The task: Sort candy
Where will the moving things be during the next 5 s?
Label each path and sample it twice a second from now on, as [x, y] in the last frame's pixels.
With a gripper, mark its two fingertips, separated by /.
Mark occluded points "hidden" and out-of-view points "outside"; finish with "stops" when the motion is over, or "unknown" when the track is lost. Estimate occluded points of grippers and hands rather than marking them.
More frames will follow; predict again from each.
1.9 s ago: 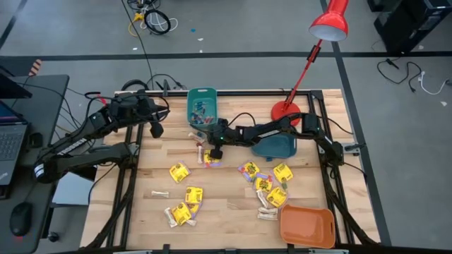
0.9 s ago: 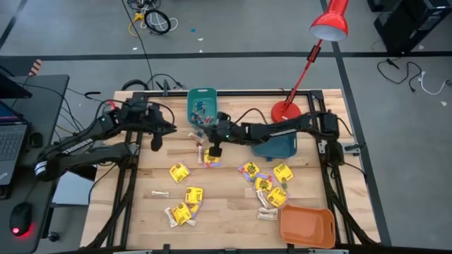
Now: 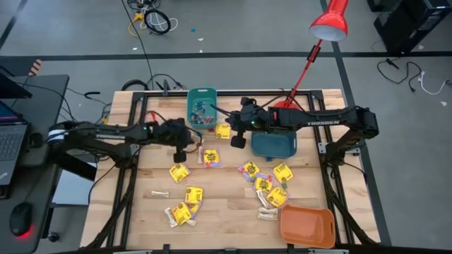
robot's left gripper: [194, 143]/[194, 143] [197, 148]/[197, 149] [198, 145]/[198, 148] [199, 143]/[198, 148] [197, 144]/[197, 149] [197, 148]/[196, 152] [200, 146]/[199, 150] stops

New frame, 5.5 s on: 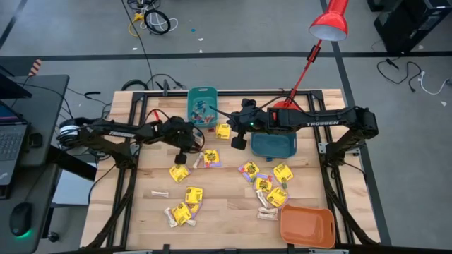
small red candy: [198, 144] hidden hidden hidden hidden hidden [203, 111] stops
robot's left gripper: [201, 148]/[200, 150] [202, 123]/[202, 126] [200, 102]/[201, 104] [200, 103]/[201, 105] [198, 102]/[199, 105] [197, 103]/[199, 106] [198, 112]/[198, 117] [197, 136]/[197, 140] [201, 140]/[201, 140] stops

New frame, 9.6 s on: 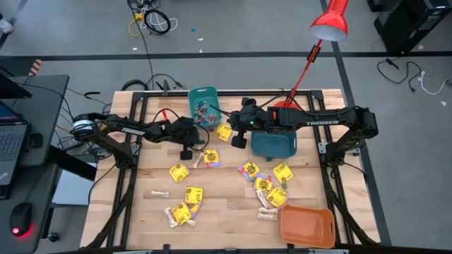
small blue candy: [202, 141] [199, 133] [197, 118] [201, 112] [202, 111] [202, 112] hidden hidden hidden [202, 115] [202, 115]
robot's left gripper: [200, 142]/[200, 142] [201, 138]/[201, 138] [194, 107]/[194, 107] [202, 108]/[202, 108] [199, 112]/[199, 112] [201, 113]/[201, 113] [203, 113]/[203, 114] [205, 110]/[207, 113] [200, 105]/[201, 109] [190, 105]/[192, 109] [189, 107]/[191, 111]
robot's right gripper: [228, 122]/[228, 122] [228, 122]/[228, 122] [228, 122]/[228, 122] [228, 121]/[228, 121] [228, 121]/[228, 121] [228, 121]/[228, 121] [228, 122]/[228, 122] [224, 127]/[224, 127] [216, 133]/[216, 133] [206, 136]/[206, 133] [204, 134]/[204, 134]

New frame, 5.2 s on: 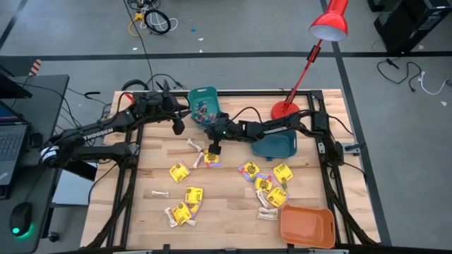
robot's left gripper: [190, 108]/[191, 112] [191, 110]/[193, 113] [189, 128]/[190, 131] [199, 129]/[199, 133] [192, 120]/[194, 123] [190, 125]/[191, 128] [185, 122]/[187, 125] [181, 113]/[183, 116] stops
robot's right gripper: [205, 131]/[205, 131] [204, 124]/[204, 124] [204, 122]/[204, 122] [221, 127]/[221, 127] [224, 117]/[224, 117] [230, 129]/[230, 129] [212, 141]/[212, 141] [208, 137]/[209, 133] [211, 135]/[211, 130] [209, 142]/[210, 138] [210, 133]/[211, 129]

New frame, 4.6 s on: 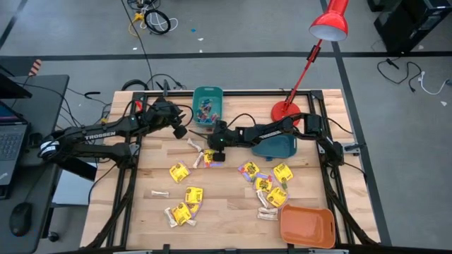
small red candy: [210, 130] hidden hidden hidden hidden hidden hidden hidden [211, 95] [209, 101] [208, 107]
robot's right gripper: [209, 142]/[209, 138] [211, 132]/[212, 128] [211, 133]/[212, 129] [212, 133]/[212, 129] [212, 133]/[212, 132] [210, 139]/[210, 139] [206, 138]/[206, 138] [210, 116]/[210, 116] [216, 96]/[216, 96] [216, 100]/[216, 100] [216, 100]/[216, 99]

